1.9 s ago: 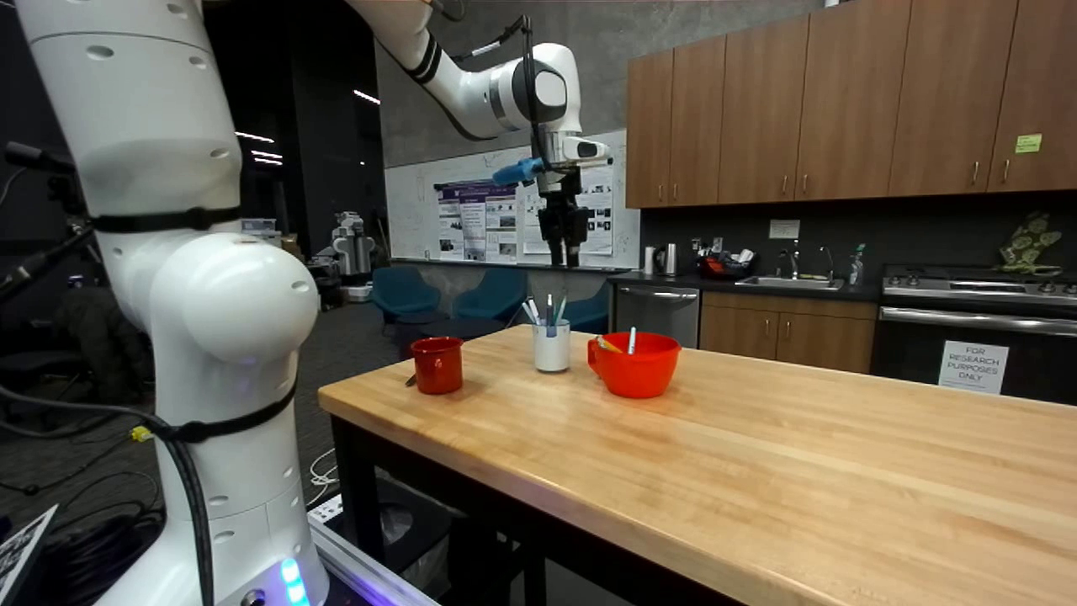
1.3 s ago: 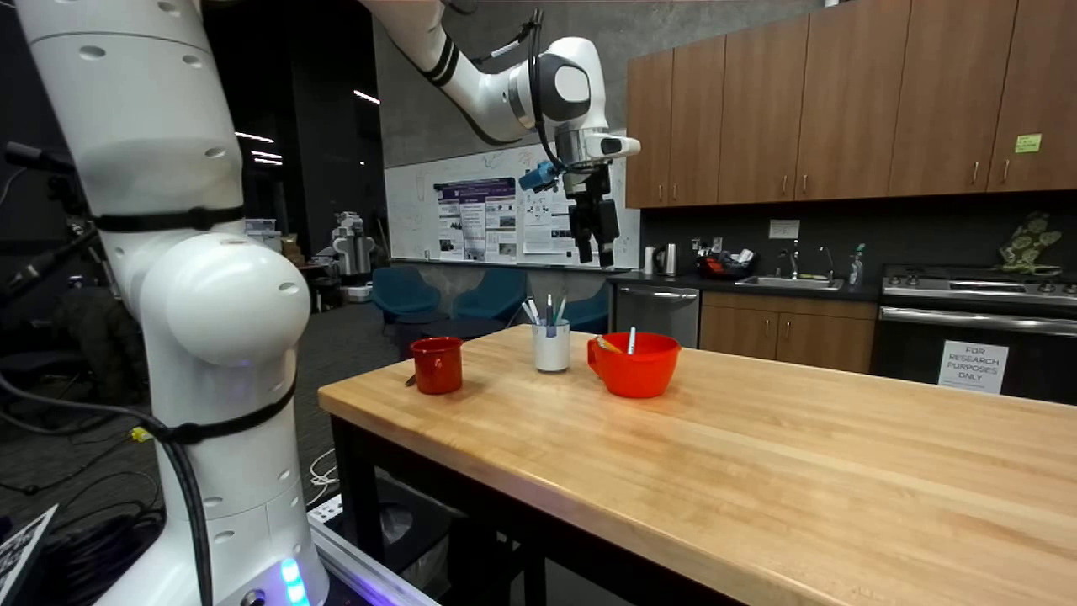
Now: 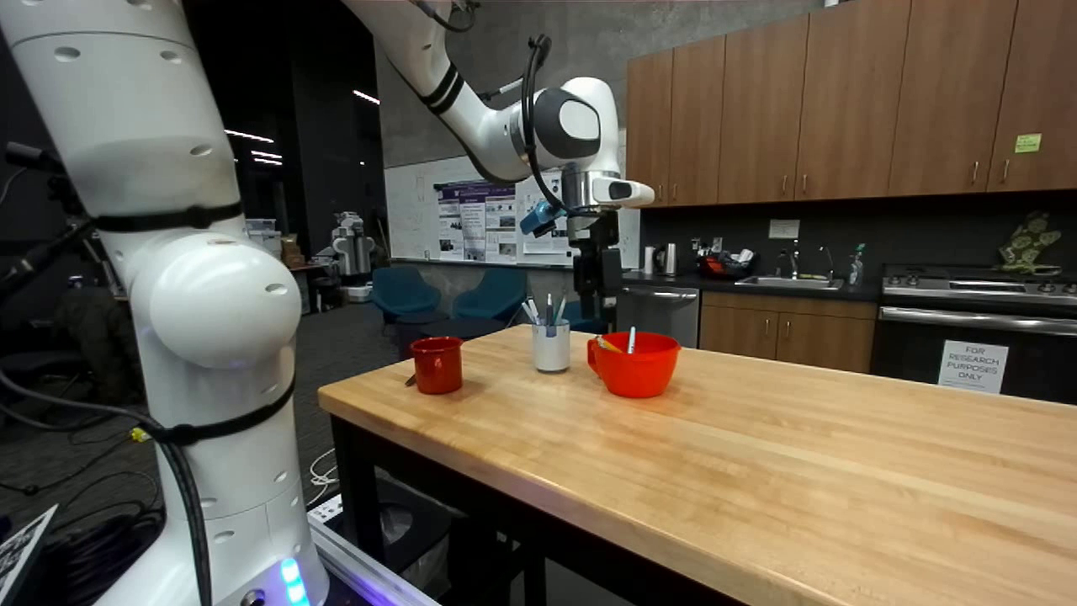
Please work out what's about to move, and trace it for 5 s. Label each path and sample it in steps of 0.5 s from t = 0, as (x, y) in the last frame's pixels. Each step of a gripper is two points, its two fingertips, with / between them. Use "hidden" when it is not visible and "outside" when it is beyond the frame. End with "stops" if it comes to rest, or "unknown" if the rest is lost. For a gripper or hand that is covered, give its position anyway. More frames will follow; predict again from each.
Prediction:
red plastic bowl: (634, 364) (634, 364) (634, 364) (630, 361) (638, 362) (650, 365) stops
yellow marker: (619, 357) (619, 357) (619, 357) (625, 360) (628, 342) (630, 319) (623, 290) (583, 259) (551, 264) (525, 275) (520, 282)
blue and white marker: (631, 353) (631, 353) (631, 353) (626, 355) (636, 355) (650, 354) stops
gripper: (607, 325)/(588, 321) (608, 346)/(588, 338) (618, 364)/(595, 352) (613, 362)/(603, 355) (607, 355)/(604, 353) (603, 321)/(600, 320) (589, 282)/(587, 281) (552, 245)/(550, 244) (510, 232)/(508, 231) (491, 245)/(490, 244) (494, 259)/(493, 258)

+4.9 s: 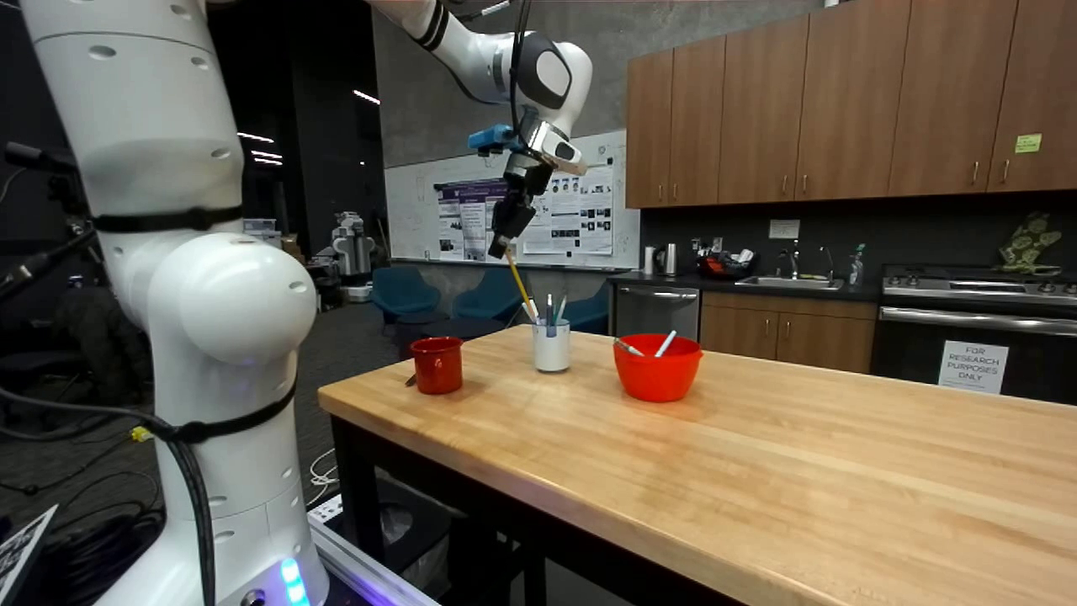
yellow marker: (520, 281) (522, 287) (527, 298) (531, 303) stops
gripper: (494, 259)/(492, 258) (497, 261)/(495, 261) (504, 278)/(502, 277) (535, 282)/(524, 279) (605, 287)/(580, 286) (654, 311)/(622, 311) (677, 322)/(643, 318) (680, 330)/(646, 326) (679, 336)/(650, 332) (678, 339)/(656, 335) (675, 339)/(659, 336)

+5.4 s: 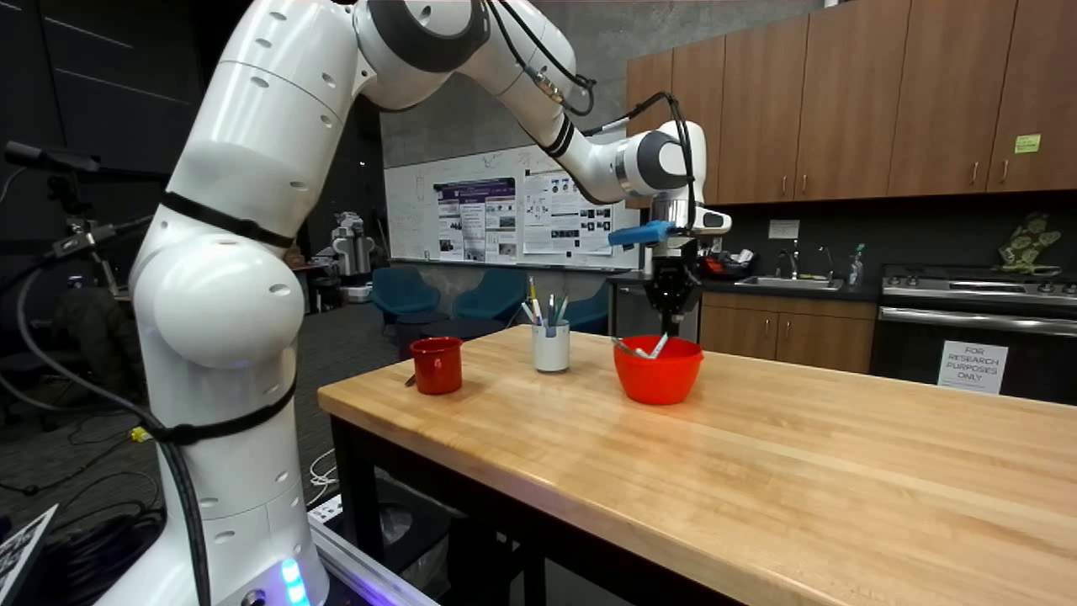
blue and white marker: (655, 355) (657, 338) (657, 314) (633, 282) (589, 274) (555, 279) (547, 286) (548, 288) (554, 290) (553, 300) (552, 325)
white marker: (650, 360) (632, 356) (619, 353) stops
gripper: (670, 336)/(666, 336) (670, 333)/(666, 332) (677, 288)/(674, 287) (652, 251)/(649, 250) (607, 244)/(603, 243) (572, 250)/(568, 248) (562, 262)/(559, 260) (564, 258)/(560, 257) (569, 255)/(565, 253) (567, 263)/(563, 262) (578, 269)/(560, 265)

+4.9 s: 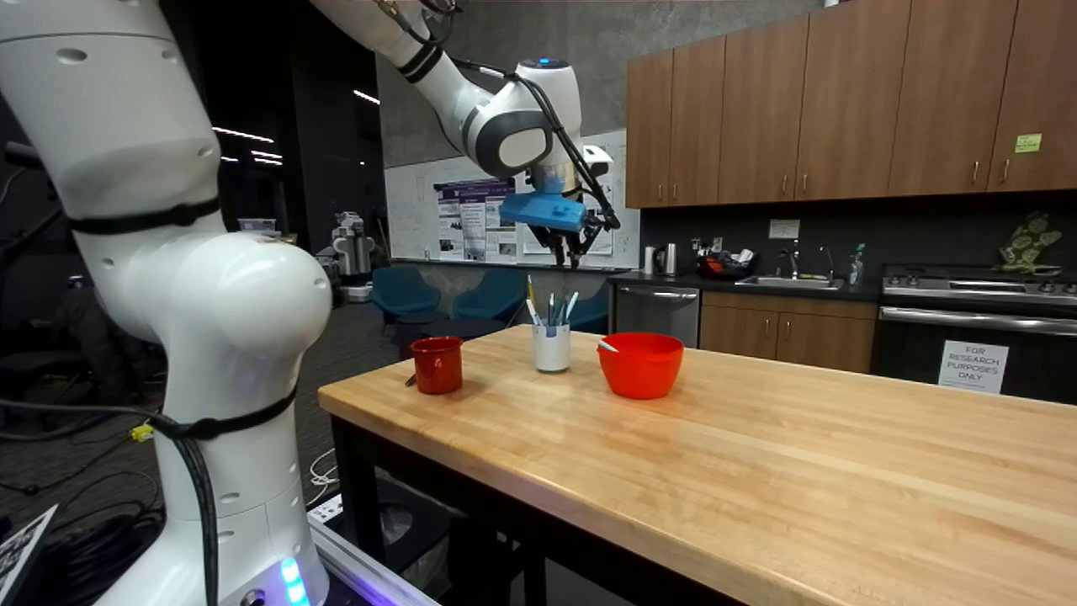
green marker: (624, 357) (624, 357) (624, 357) (624, 357) (624, 357) (624, 357) (628, 356) (635, 351) (635, 325) (614, 300) (564, 279)
gripper: (573, 268)/(560, 266) (608, 275)/(577, 268) (599, 298)/(572, 292) (582, 307)/(571, 302) (599, 335)/(590, 325) (614, 346)/(607, 335) (613, 352)/(610, 348) (616, 342)/(614, 340) (621, 303)/(620, 301) (598, 282)/(598, 281) (549, 252)/(548, 250)

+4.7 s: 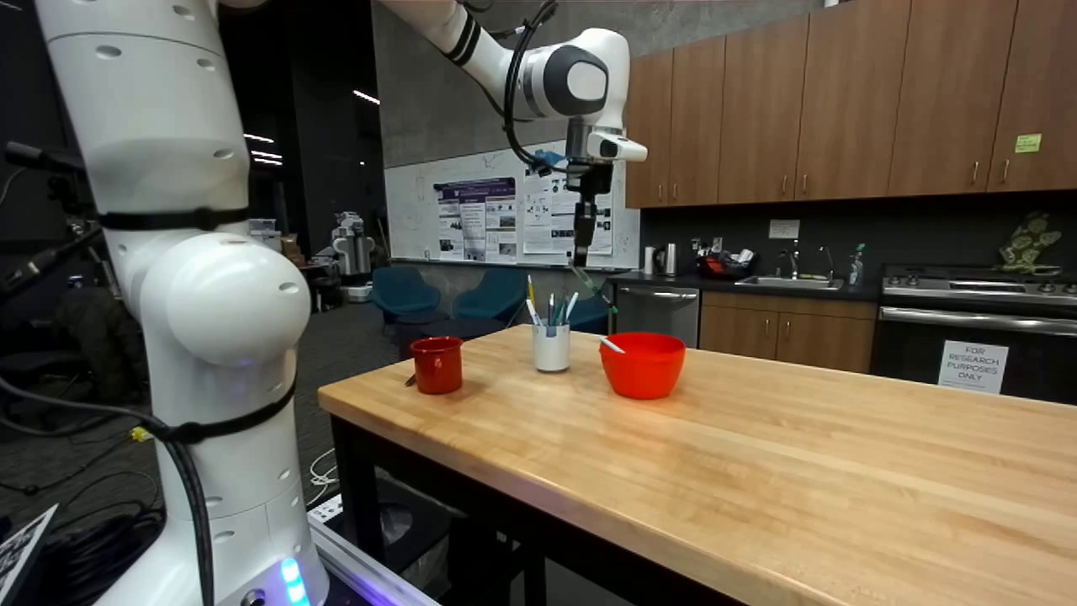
green marker: (594, 288) (537, 270) (527, 283) (532, 303) (534, 308) (535, 280) (540, 292) (545, 308) (552, 322) stops
gripper: (577, 267)/(577, 265) (528, 246)/(528, 244) (517, 253)/(517, 252) (523, 282)/(523, 280) (525, 284)/(525, 282) (529, 255)/(529, 254) (532, 254)/(532, 253) (537, 282)/(537, 281) (545, 297)/(544, 294) (579, 280)/(575, 274) (613, 293)/(608, 283)

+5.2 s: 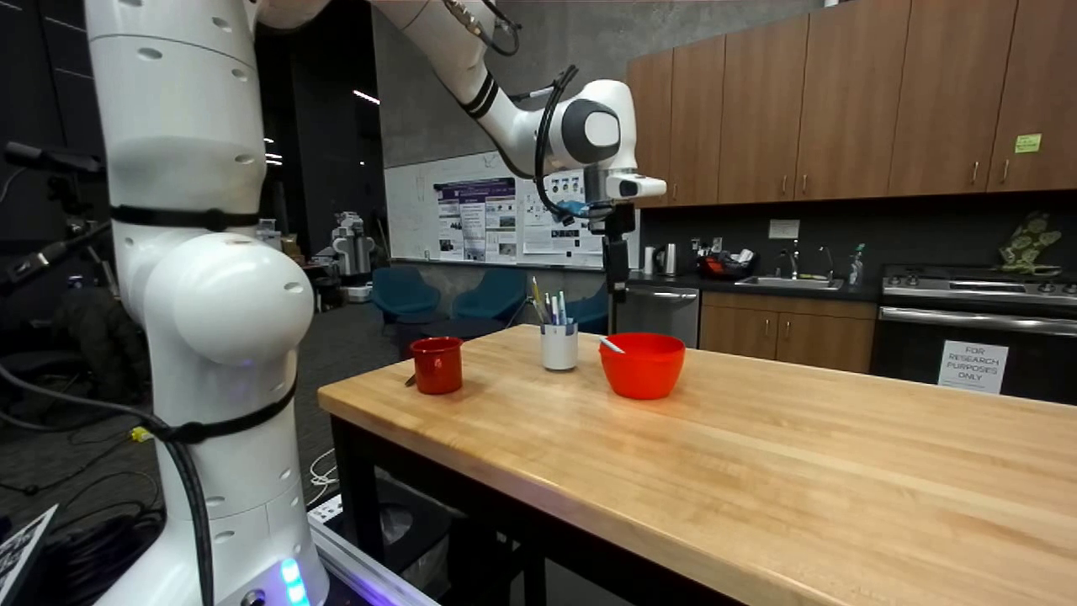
gripper: (618, 304)/(612, 295) (609, 322)/(607, 314) (593, 334)/(595, 326) (601, 338)/(603, 330) (603, 344)/(607, 337) (607, 345)/(609, 342) (609, 342)/(609, 341) (616, 313)/(616, 313) (614, 308)/(614, 304) (625, 328)/(612, 317) (636, 347)/(617, 333)

